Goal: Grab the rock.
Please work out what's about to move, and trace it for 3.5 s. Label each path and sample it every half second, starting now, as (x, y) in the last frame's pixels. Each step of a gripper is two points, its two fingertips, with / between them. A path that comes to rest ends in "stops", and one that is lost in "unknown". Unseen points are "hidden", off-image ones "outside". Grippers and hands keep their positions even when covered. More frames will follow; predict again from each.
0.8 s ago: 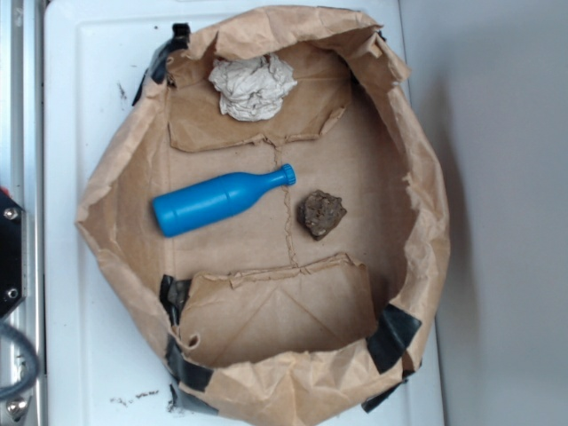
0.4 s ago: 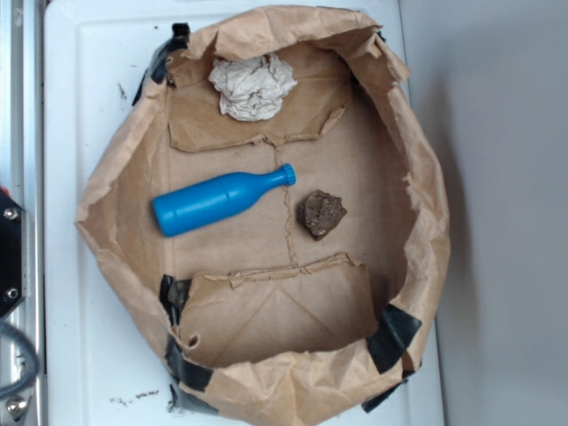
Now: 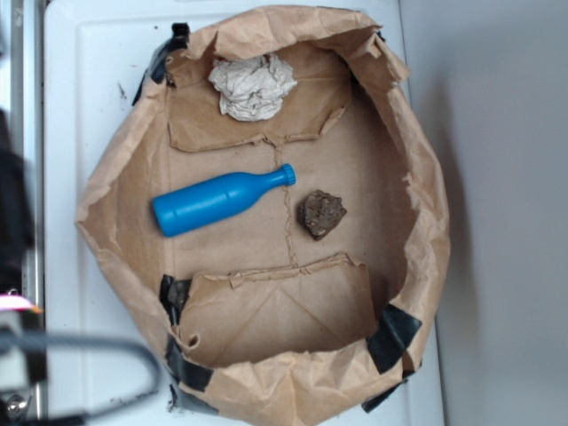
black robot gripper: outside (300, 138)/(280, 222) (322, 132)/(301, 216) (339, 152)/(319, 234) (339, 169)/(319, 245) (359, 168)/(339, 239) (347, 179)/(327, 246) (305, 189)/(282, 256)

